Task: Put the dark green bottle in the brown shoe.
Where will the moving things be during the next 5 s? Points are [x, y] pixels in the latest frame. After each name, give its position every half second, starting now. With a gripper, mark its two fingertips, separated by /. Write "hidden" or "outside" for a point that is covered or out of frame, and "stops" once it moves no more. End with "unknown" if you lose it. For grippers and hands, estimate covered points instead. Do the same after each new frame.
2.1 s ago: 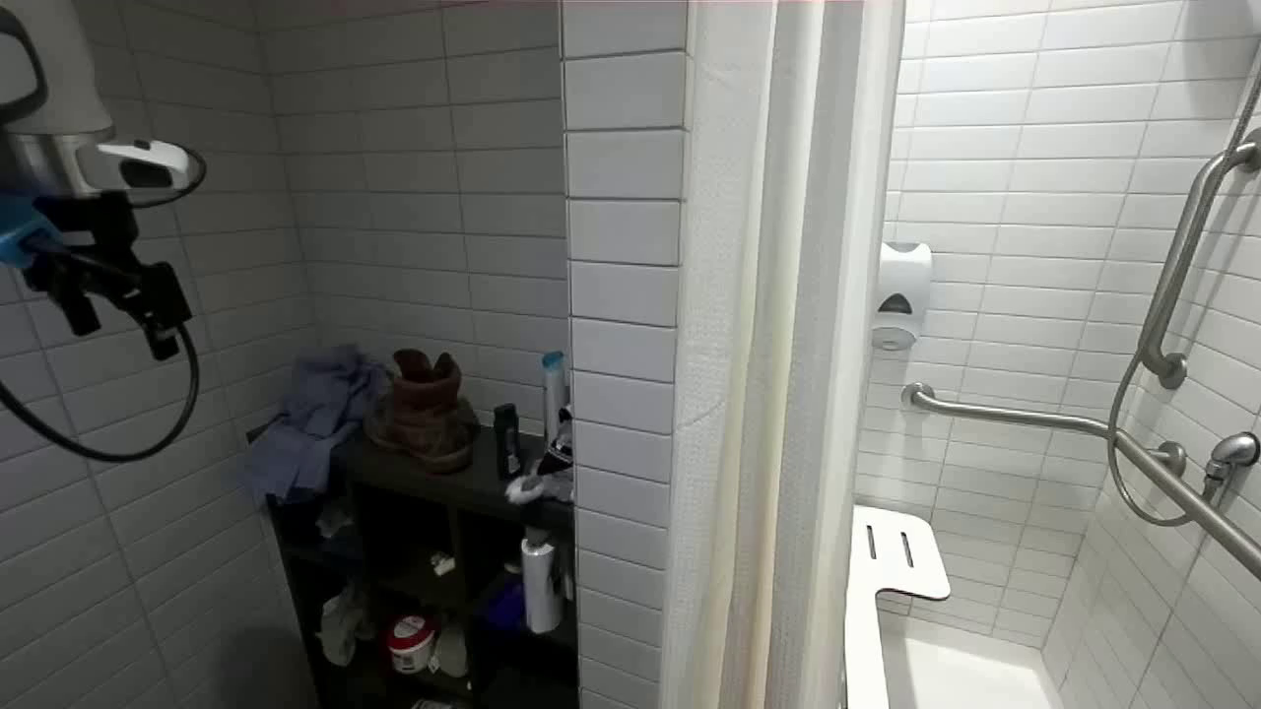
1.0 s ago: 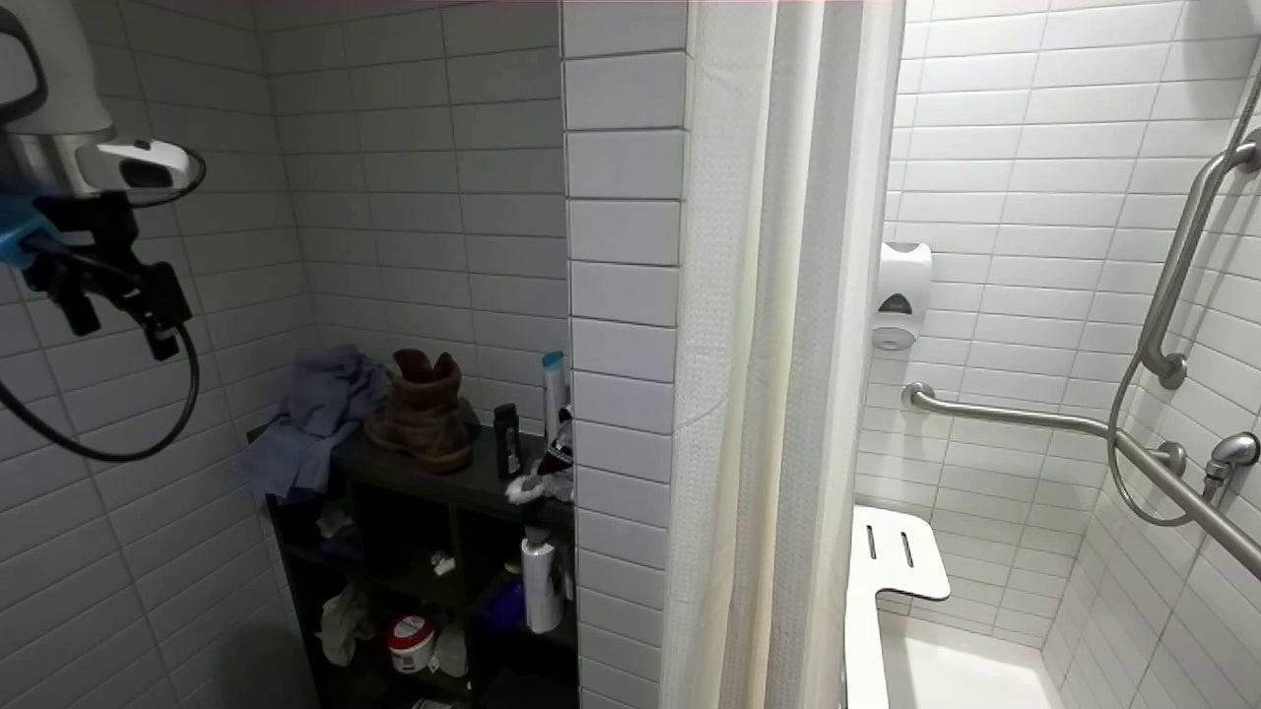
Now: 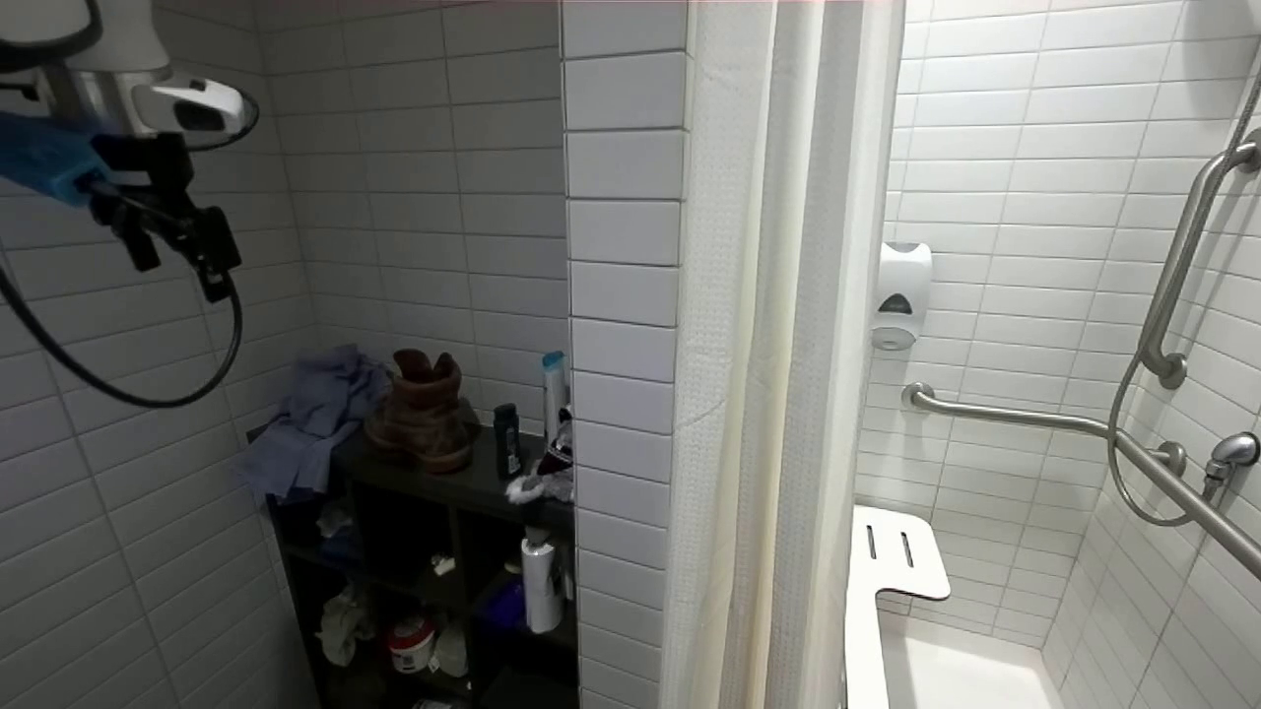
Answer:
gripper: [221, 306]/[154, 278] [269, 251]/[209, 223] [281, 239]/[227, 212] [283, 227]/[243, 194] [294, 226]/[279, 194] [299, 232]/[308, 204] [341, 218]/[358, 188] [360, 190]/[380, 160] [374, 195]/[394, 163] stops

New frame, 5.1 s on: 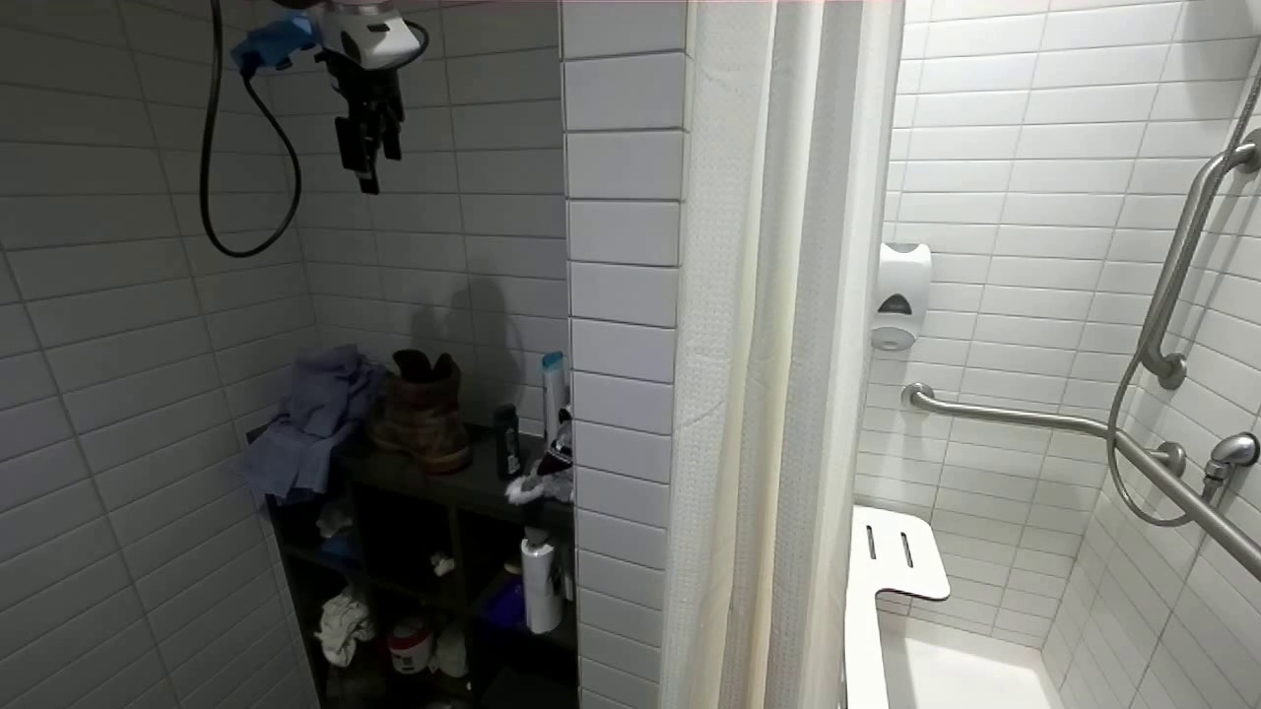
gripper: [374, 196]/[393, 164] [374, 196]/[393, 164] [373, 196]/[392, 164] [389, 228]/[409, 196] [411, 269]/[433, 239] [423, 304]/[445, 275] [433, 326]/[455, 298] [447, 334]/[470, 306] [463, 341]/[486, 314] [472, 355]/[496, 329] [472, 367]/[497, 342]

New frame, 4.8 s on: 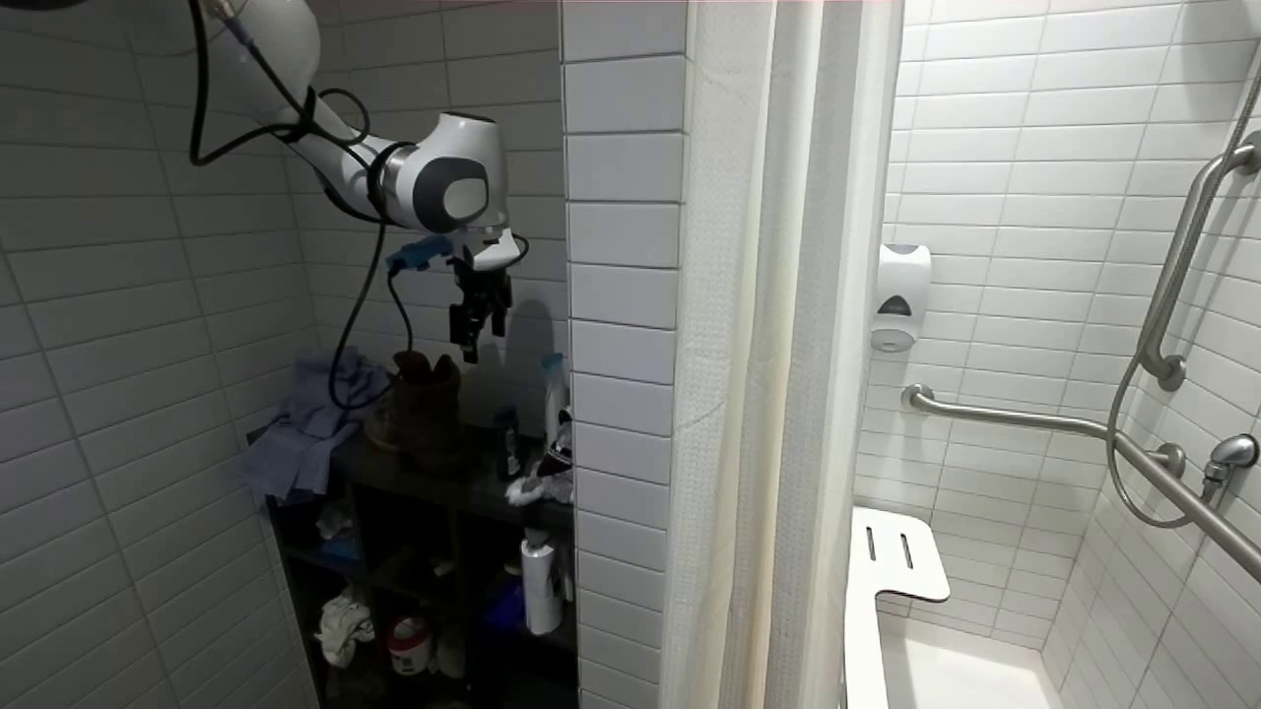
gripper: [473, 362]/[498, 337] [468, 381]/[490, 358] [460, 399]/[473, 379] [463, 400]/[468, 382] [471, 399]/[473, 384] [481, 409]/[483, 395] [491, 414]/[493, 399] [488, 415]/[489, 401] [486, 417]/[486, 403] [487, 417]/[488, 403] [480, 423]/[478, 410]

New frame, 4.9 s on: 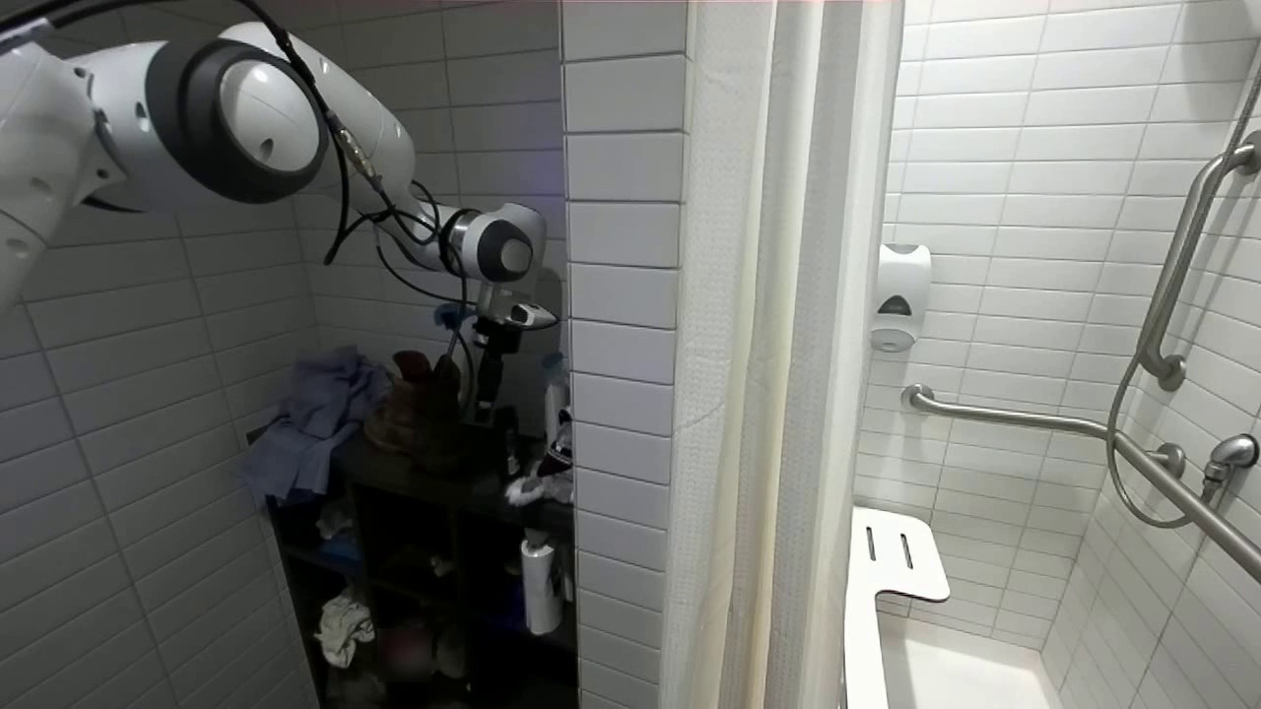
gripper: [482, 422]/[480, 408] [477, 424]/[468, 412] [491, 413]/[480, 397] [499, 406]/[487, 387] [512, 410]/[500, 390] [516, 414]/[505, 394] [513, 422]/[502, 403] [514, 425]/[503, 405] [510, 431]/[499, 415] [508, 432]/[503, 426] [514, 432]/[510, 425]

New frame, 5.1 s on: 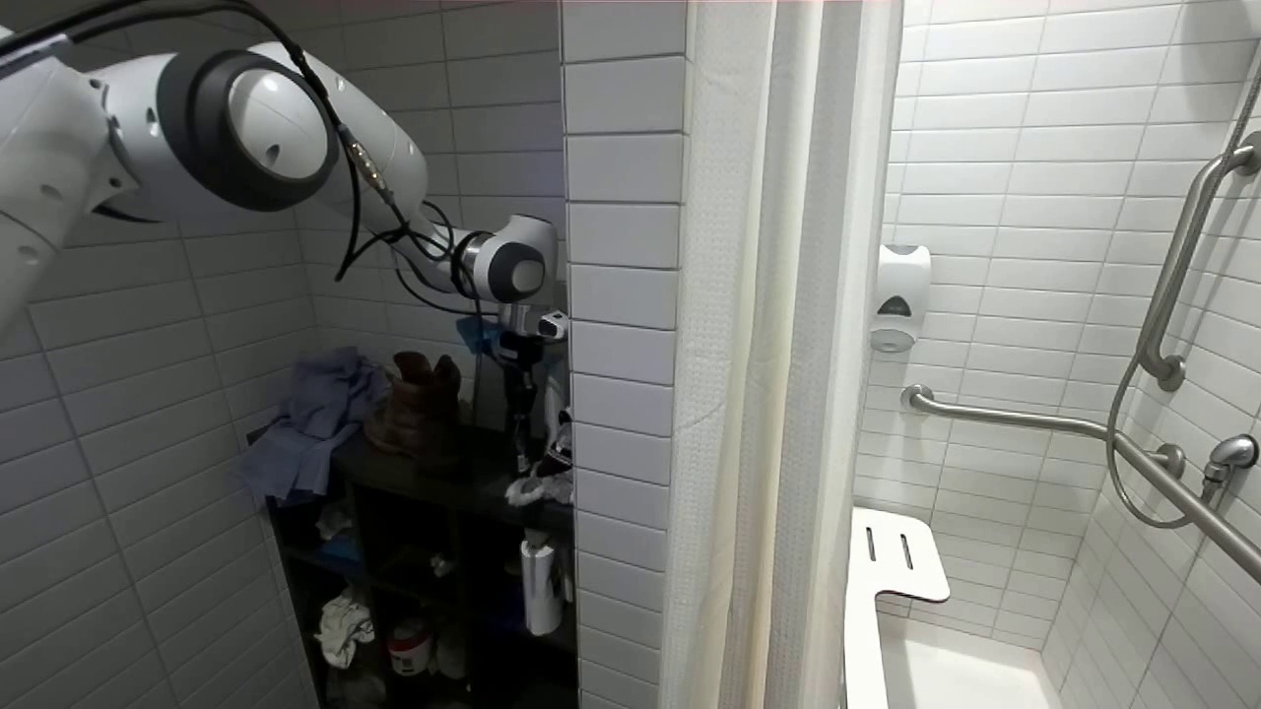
dark green bottle: [520, 437] [529, 430] [516, 431] [511, 411] [502, 394] [492, 378] [471, 362] [453, 348] [442, 344] [434, 344] [427, 342]
gripper: [517, 429]/[513, 423] [525, 421]/[521, 414] [513, 423]/[508, 416] [505, 403]/[501, 396] [499, 373]/[495, 366] [490, 366]/[485, 358] [463, 353]/[458, 346] [446, 337]/[439, 330] [435, 334]/[427, 328] [427, 339]/[419, 334] [418, 335]/[410, 330]

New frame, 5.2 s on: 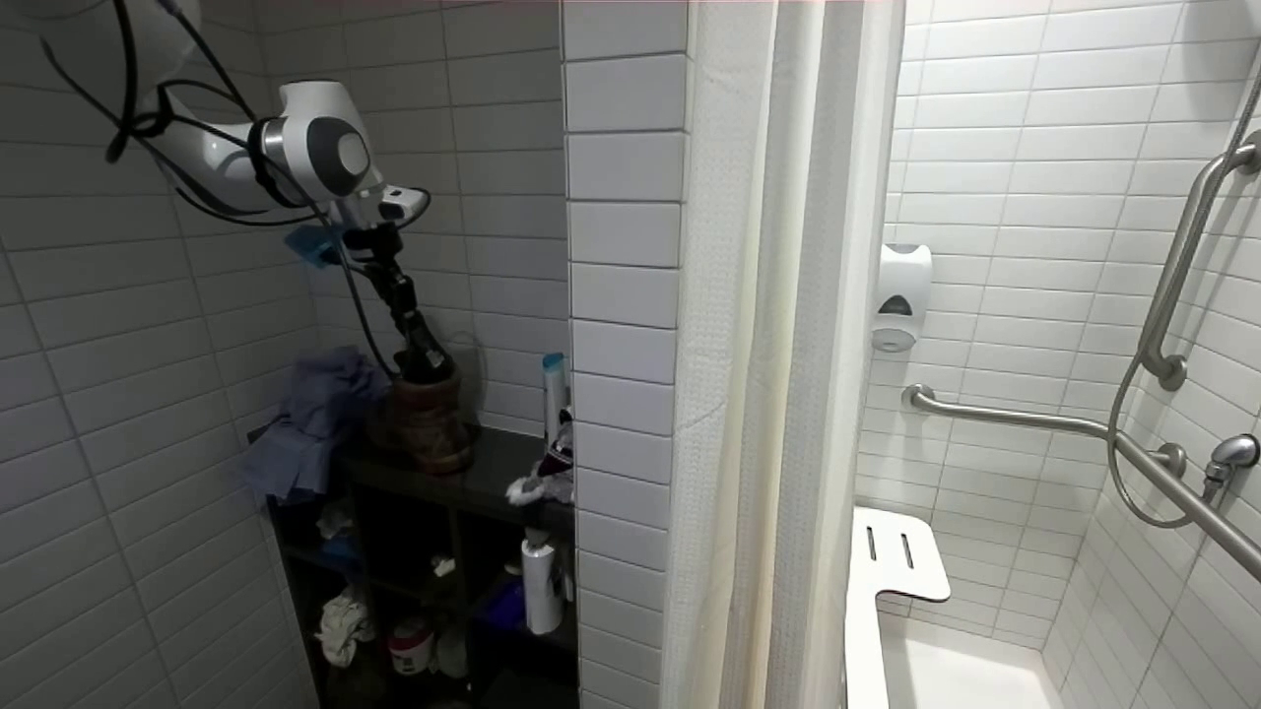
dark green bottle: [424, 341] [430, 341] [434, 345] [430, 350] [424, 357] [419, 363] [418, 370] [419, 376] [420, 382] hidden hidden
gripper: [413, 331]/[405, 326] [419, 329]/[413, 325] [429, 334]/[423, 329] [425, 336]/[419, 331] [421, 339]/[415, 335] [410, 351]/[404, 347] [410, 355]/[404, 351] [412, 352]/[402, 346] [415, 348]/[398, 336] [426, 341]/[410, 329] [440, 351]/[425, 335]

